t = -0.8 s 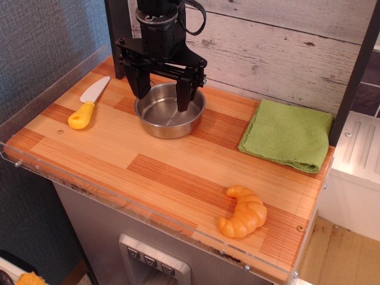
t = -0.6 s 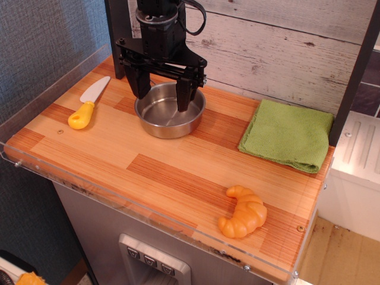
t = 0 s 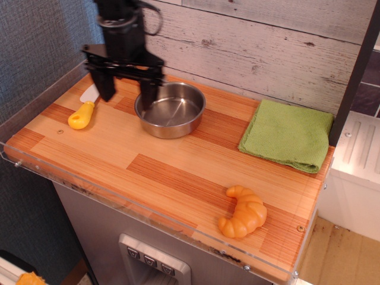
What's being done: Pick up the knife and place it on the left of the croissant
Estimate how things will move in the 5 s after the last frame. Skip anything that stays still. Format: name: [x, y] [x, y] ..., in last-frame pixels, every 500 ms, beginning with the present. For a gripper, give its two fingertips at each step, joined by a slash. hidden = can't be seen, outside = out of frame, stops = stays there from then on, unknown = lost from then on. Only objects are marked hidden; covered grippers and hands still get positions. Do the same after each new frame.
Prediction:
yellow-handled toy knife: [89, 103] [89, 103] [89, 103] [88, 103] [87, 102] [86, 85] [138, 77] [194, 117] [192, 155] [182, 169] [178, 170]
black robot gripper: [107, 100]/[147, 109] [70, 93]/[106, 102] [72, 105]/[107, 116] [67, 114]/[97, 122] [62, 122]/[86, 129] [58, 111]/[82, 115] [105, 106]/[133, 113] [157, 145]/[184, 156] [159, 185]/[185, 195] [149, 197]/[183, 210] [136, 172]/[178, 189]

